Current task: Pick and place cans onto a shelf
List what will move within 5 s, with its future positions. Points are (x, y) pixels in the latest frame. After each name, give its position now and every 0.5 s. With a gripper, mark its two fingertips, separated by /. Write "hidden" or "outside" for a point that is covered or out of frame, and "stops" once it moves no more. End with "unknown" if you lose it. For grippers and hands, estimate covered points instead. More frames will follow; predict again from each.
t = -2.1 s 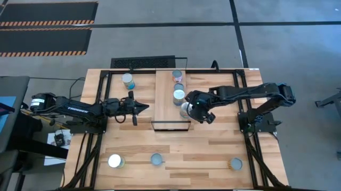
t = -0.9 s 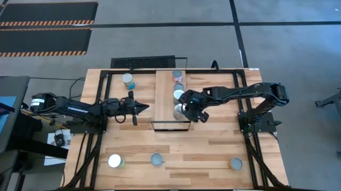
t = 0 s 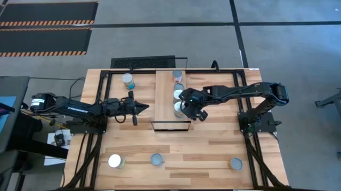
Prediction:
tall can with blue label: (128, 81) (128, 81) (128, 81) (128, 81) (128, 81) (128, 81) (128, 81) (129, 81) (132, 84) (148, 98) (143, 108)
robot's left gripper: (149, 106)/(149, 106) (149, 106)/(149, 106) (149, 106)/(149, 106) (150, 100)/(150, 100) (147, 90)/(147, 90) (138, 85)/(138, 85) (129, 81)/(131, 83) (129, 79)/(131, 82) (133, 84)/(133, 84) (148, 92)/(148, 92) (155, 104)/(155, 104)
robot's right gripper: (185, 111)/(183, 109) (185, 111)/(181, 106) (200, 98)/(200, 98) (201, 100)/(201, 99) (203, 102)/(203, 102) stops

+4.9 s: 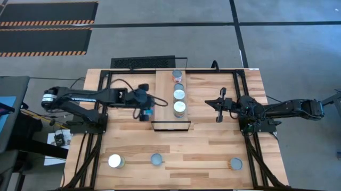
tall can with blue label: (148, 107) (123, 111) (113, 117) (113, 117) (113, 117) (113, 116) (118, 113) (131, 109) (143, 105) (151, 104) (153, 107)
robot's left gripper: (156, 103)/(156, 103) (141, 101)/(141, 101) (128, 108)/(129, 108) (117, 106)/(124, 110) (111, 105)/(121, 111) (109, 111)/(119, 116) (113, 108)/(121, 114) (118, 106)/(125, 111) (142, 95)/(148, 102) (148, 99)/(152, 107) (150, 101)/(152, 110)

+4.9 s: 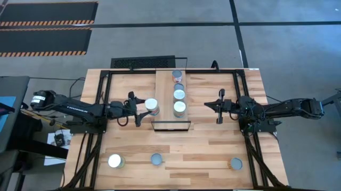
tall can with blue label: (152, 107) (155, 107) (160, 107) (163, 109) stops
robot's left gripper: (150, 102)/(152, 111) (153, 100)/(154, 109) (160, 102)/(159, 111) (162, 104)/(161, 112) (162, 105)/(161, 115) stops

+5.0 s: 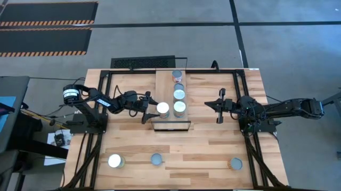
robot's left gripper: (161, 105)/(160, 115) (157, 103)/(157, 113) (157, 103)/(157, 107) (158, 108)/(157, 110) (158, 108)/(158, 109) (159, 107)/(159, 108) (157, 104)/(157, 106) (148, 105)/(148, 106) (144, 104)/(144, 105) stops
robot's right gripper: (205, 103)/(205, 103) (205, 103)/(205, 103) (205, 103)/(205, 103) (205, 103)/(205, 103) (205, 103)/(205, 103) (205, 103)/(205, 103) (204, 103)/(204, 103) (206, 122)/(206, 122) (222, 150)/(222, 150) (237, 172)/(238, 167) (233, 169)/(234, 166)

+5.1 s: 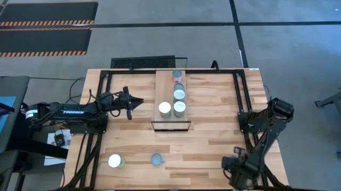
small orange can: (235, 164) (207, 140) (184, 83) (164, 72) (163, 79) stops
robot's right gripper: (230, 166)/(231, 165) (211, 144)/(211, 143) (187, 88)/(187, 87) (166, 76)/(166, 76) (165, 81)/(165, 80) (165, 83)/(165, 82) (164, 82)/(164, 81) (164, 84)/(164, 82) (165, 85)/(164, 81) (165, 83)/(164, 78) (171, 83)/(171, 83)

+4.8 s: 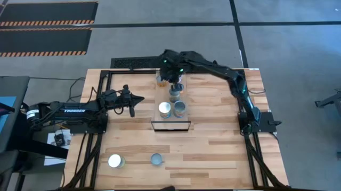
robot's left gripper: (144, 97)/(144, 98) (150, 92)/(150, 92) (157, 88)/(157, 88) (158, 84)/(158, 84) (157, 80)/(157, 80) (156, 79)/(156, 79) (157, 81)/(157, 81) (160, 85)/(160, 85) (162, 82)/(162, 82) (158, 81)/(158, 81) (159, 80)/(159, 80)
robot's right gripper: (168, 80)/(167, 78) (174, 91)/(174, 91) (177, 93)/(177, 93) (180, 95)/(180, 95) (181, 96)/(181, 96) (182, 95)/(182, 95) (180, 90)/(180, 89) (181, 94)/(181, 94) (183, 91)/(183, 91) (186, 90)/(186, 90) (185, 95)/(185, 94)

